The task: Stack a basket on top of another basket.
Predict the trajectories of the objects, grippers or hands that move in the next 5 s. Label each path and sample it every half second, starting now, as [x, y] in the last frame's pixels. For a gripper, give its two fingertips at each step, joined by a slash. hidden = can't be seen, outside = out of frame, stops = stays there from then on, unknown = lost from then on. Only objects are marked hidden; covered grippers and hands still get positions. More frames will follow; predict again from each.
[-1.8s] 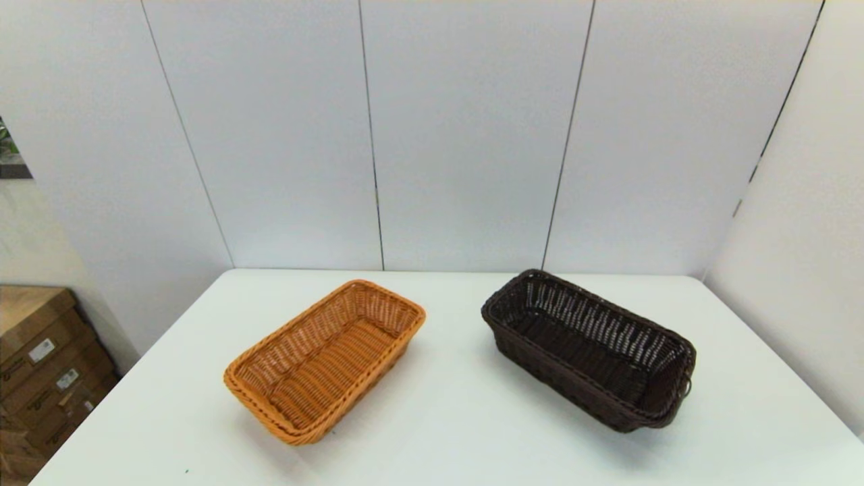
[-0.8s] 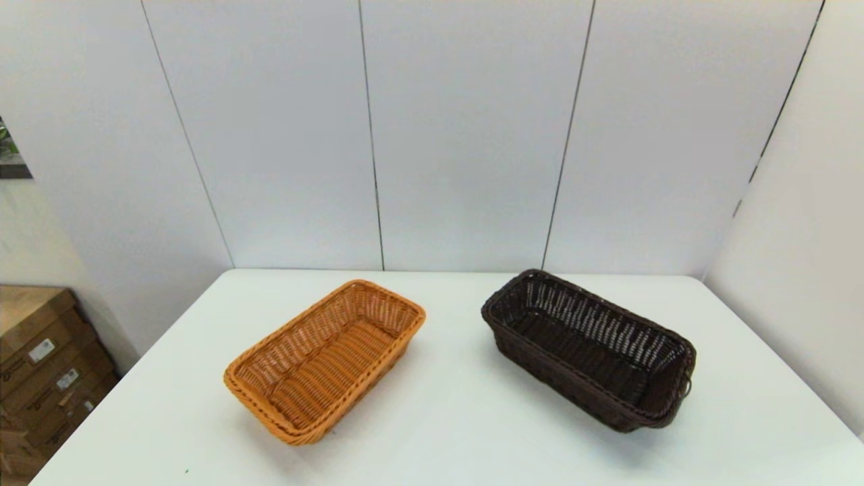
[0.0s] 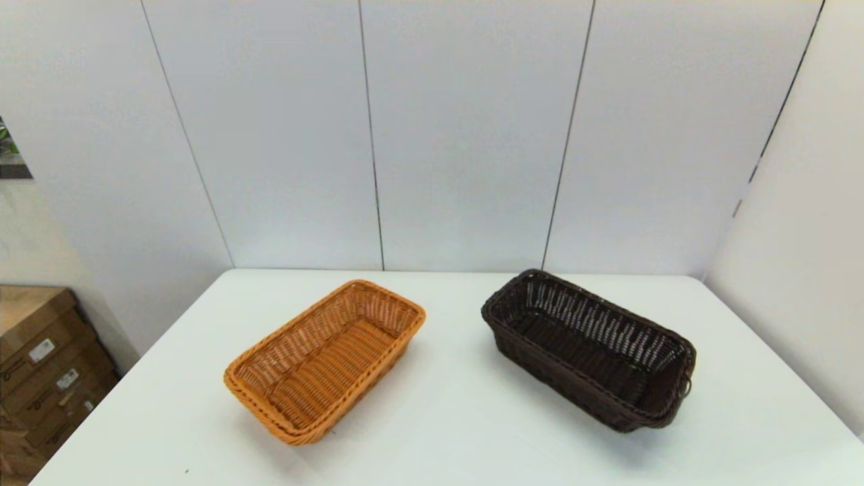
robot's left gripper: outside outside outside outside outside outside outside/[78, 452] [27, 431]/[126, 398] [141, 446]/[220, 385] [188, 448]/[254, 380] [208, 434]/[265, 370]

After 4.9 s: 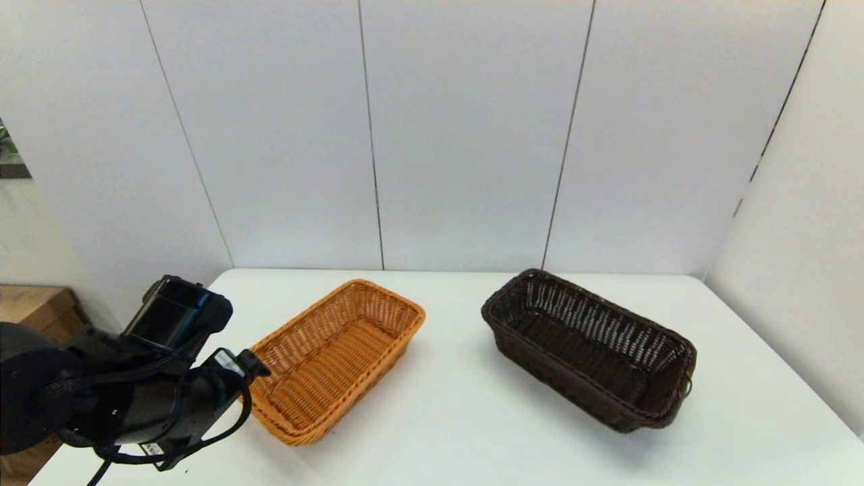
orange wicker basket: [325, 362] [325, 362] [325, 362] [325, 362] [325, 362] [326, 361] [331, 356] [334, 352] [347, 369] [359, 385] [369, 404]
robot's left gripper: [202, 441]/[263, 375] [220, 434]/[273, 372] [231, 443]/[283, 383] [246, 444]/[294, 384] [257, 437]/[302, 377] [261, 433]/[301, 378] [278, 409]/[287, 396] [279, 404]/[284, 397] [282, 384]/[287, 376] [277, 400]/[284, 392] [265, 445]/[273, 439]

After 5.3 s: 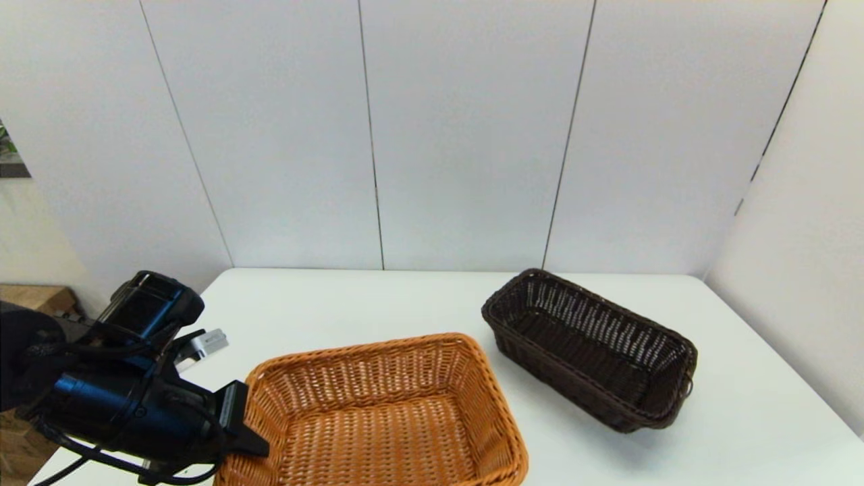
orange wicker basket: [370, 421] [373, 416] [398, 416] [411, 416] [419, 417] [422, 418] [424, 424] [426, 430] stops
robot's left gripper: [259, 457]/[267, 452] [267, 434]/[275, 430] [295, 422]/[303, 419] [314, 416]/[321, 413] [325, 417]/[332, 415] [328, 417]/[335, 415] [328, 419]/[335, 416] [319, 419]/[346, 410] [307, 417]/[353, 403] [278, 370]/[333, 369] [213, 328]/[269, 359]

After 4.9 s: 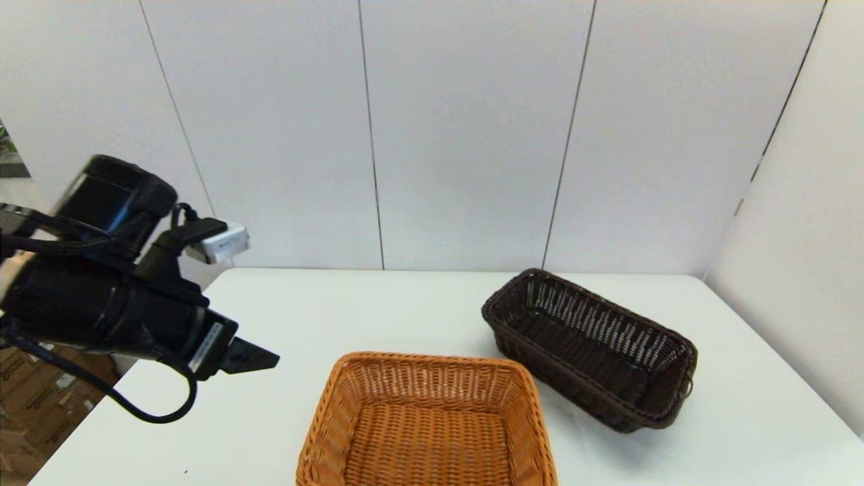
robot's left gripper: [224, 334]/[279, 361] [124, 332]/[190, 377] outside/[79, 465] outside outside outside outside outside outside stops

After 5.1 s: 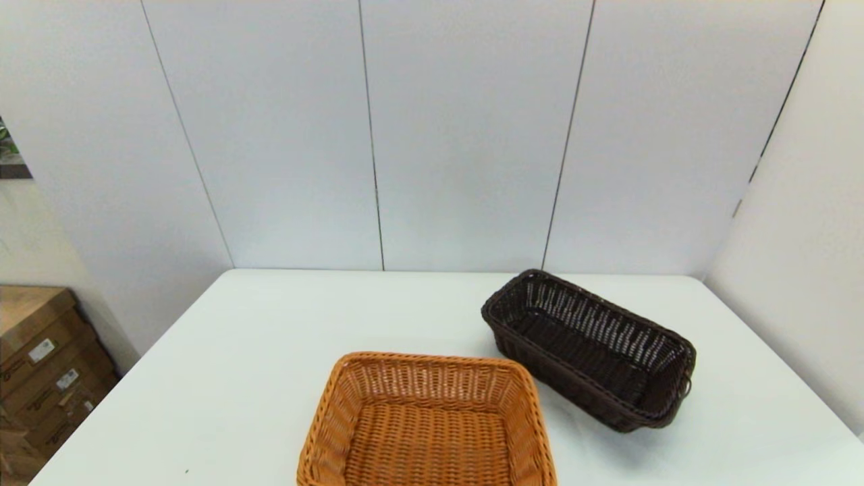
robot's right gripper: outside outside outside outside [786, 408]/outside [786, 410]/outside [787, 425]/outside [771, 421]/outside [678, 421]/[788, 448] [617, 391]/[715, 426] [619, 380]/[709, 417]

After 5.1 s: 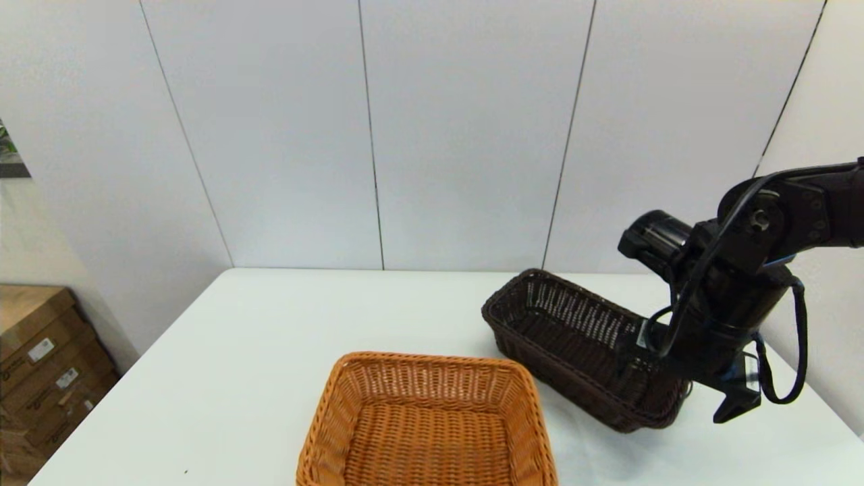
dark brown wicker basket: [589, 351] [589, 351] [589, 351] [587, 350] [585, 349] [583, 348] [583, 348] [588, 341] [595, 333] [599, 318] [603, 295]
robot's right gripper: [624, 377]/[712, 415] [635, 372]/[718, 409] [631, 380]/[707, 417] [629, 380]/[702, 418] [633, 382]/[699, 417] [662, 390]/[669, 395] [662, 389]/[671, 395] [667, 370]/[675, 376] [671, 352]/[678, 359] [676, 341]/[683, 349] [683, 320]/[690, 328]

